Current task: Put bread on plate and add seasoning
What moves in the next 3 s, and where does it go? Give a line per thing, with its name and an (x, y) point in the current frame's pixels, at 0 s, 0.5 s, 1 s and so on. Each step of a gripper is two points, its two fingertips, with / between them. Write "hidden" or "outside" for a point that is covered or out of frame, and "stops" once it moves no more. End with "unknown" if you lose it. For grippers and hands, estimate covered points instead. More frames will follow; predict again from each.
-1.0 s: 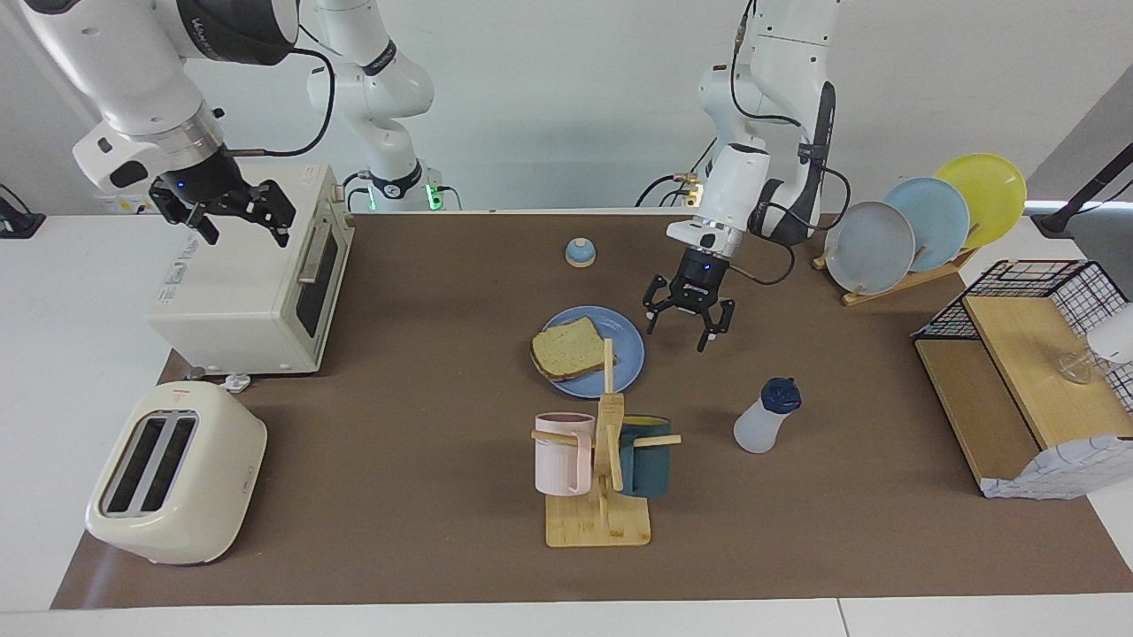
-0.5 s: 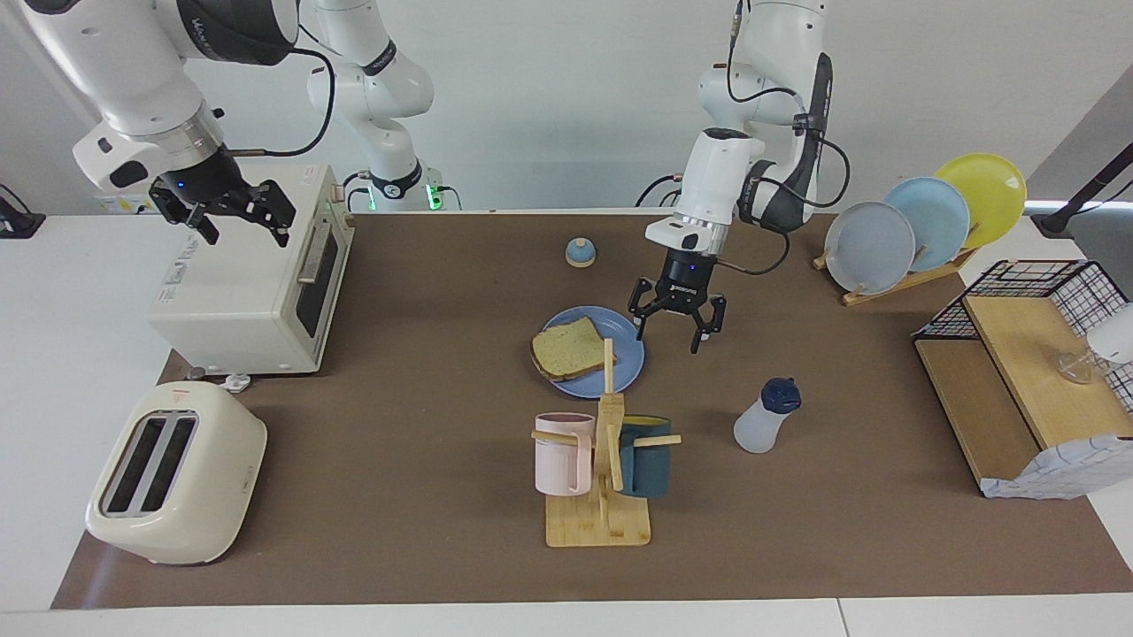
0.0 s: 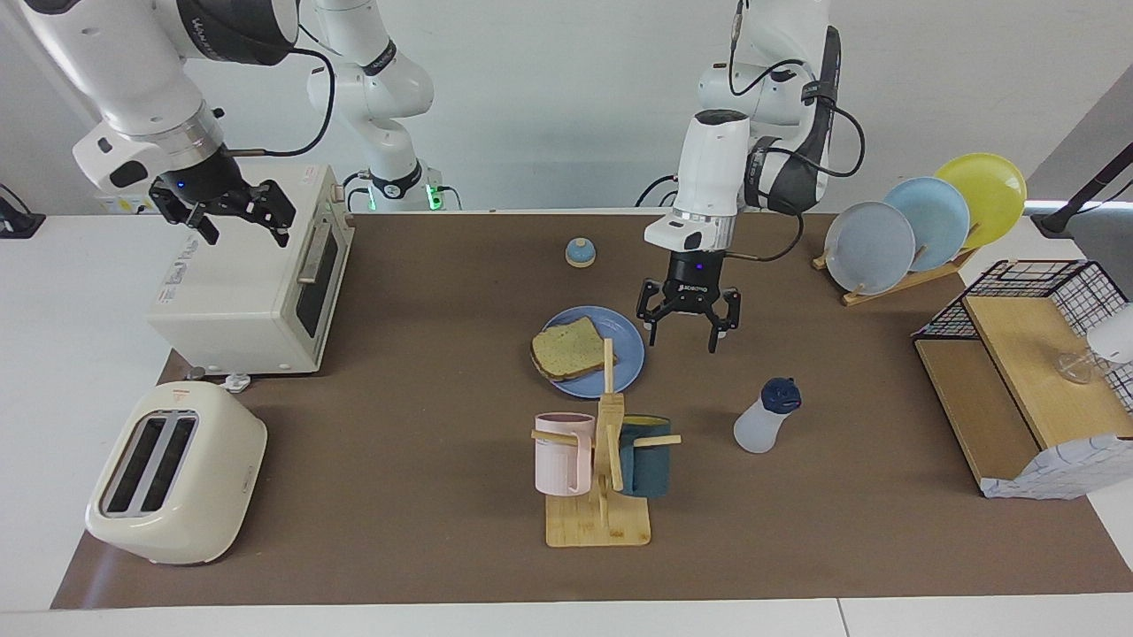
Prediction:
robot's left gripper: (661, 345)/(717, 350) (685, 336)/(745, 336) (770, 323)/(833, 322) (821, 289)/(884, 290) (823, 258)/(885, 260) (824, 249)/(886, 251) (839, 243)/(899, 244)

